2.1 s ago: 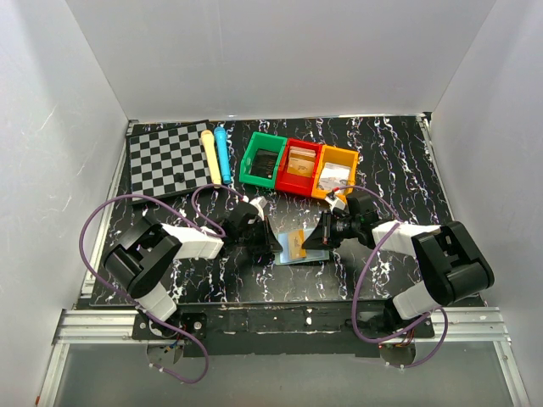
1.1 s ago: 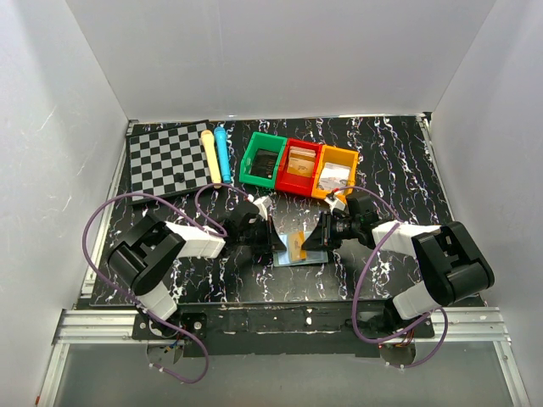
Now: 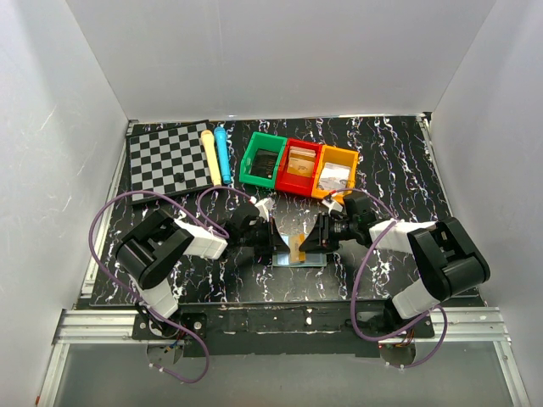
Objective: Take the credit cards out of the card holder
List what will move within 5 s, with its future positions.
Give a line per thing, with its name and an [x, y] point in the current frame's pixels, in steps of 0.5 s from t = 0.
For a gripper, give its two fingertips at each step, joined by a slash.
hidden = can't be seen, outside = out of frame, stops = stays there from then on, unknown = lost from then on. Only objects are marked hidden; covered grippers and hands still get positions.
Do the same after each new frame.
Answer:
gold credit card: [297, 248] [296, 247] [299, 246] [302, 245] [305, 244] [304, 248] [301, 257] [297, 265] [294, 267] [295, 262] [298, 254]
robot's left gripper: [289, 250]/[290, 250] [289, 251]/[290, 250] [287, 251]/[289, 251] [287, 251]/[288, 251] [284, 250]/[286, 250] [279, 222]/[287, 222] [281, 229]/[285, 236] [285, 244]/[285, 255] [285, 253]/[285, 259] stops
robot's right gripper: [299, 248]/[302, 249] [300, 247]/[300, 247] [303, 248]/[303, 248] [308, 247]/[308, 247] [311, 246]/[311, 246] [316, 234]/[316, 234] [308, 252]/[308, 252] [302, 266]/[302, 266] [300, 266]/[300, 266] [299, 262]/[300, 259] [298, 257]/[298, 256]

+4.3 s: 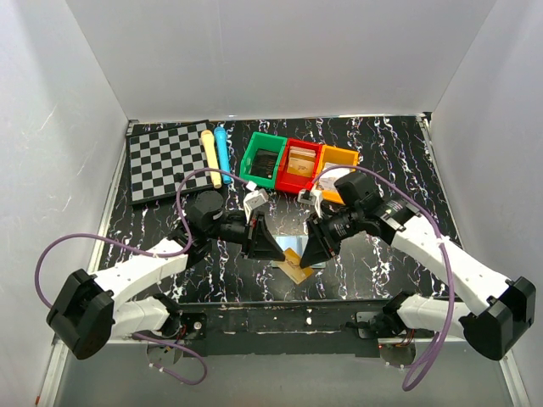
gold credit card: [294, 265] [297, 257] [300, 248] [318, 208] [312, 180] [297, 165] [297, 166] [297, 167] [297, 167] hidden hidden
robot's left gripper: [286, 256]/[286, 258] [285, 257]/[285, 258] [286, 253]/[285, 258] [245, 204]/[260, 210] [234, 213]/[249, 216] [238, 226]/[253, 228] [238, 228]/[253, 230] [237, 230]/[252, 231] [236, 232]/[251, 233] stops
robot's right gripper: [299, 265]/[300, 263] [298, 258]/[299, 256] [297, 256]/[297, 256] [325, 202]/[325, 202] [314, 177]/[314, 177] [297, 162]/[297, 162] [298, 164]/[298, 164] stops

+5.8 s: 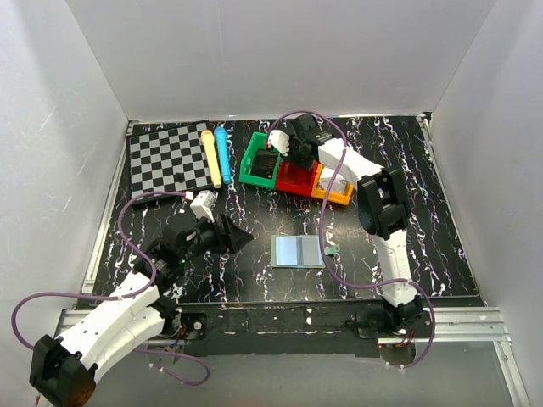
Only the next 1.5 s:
robot's right gripper: [299, 165]/[299, 165] [301, 162]/[302, 161] [303, 160]/[304, 156] [304, 153]/[306, 149]

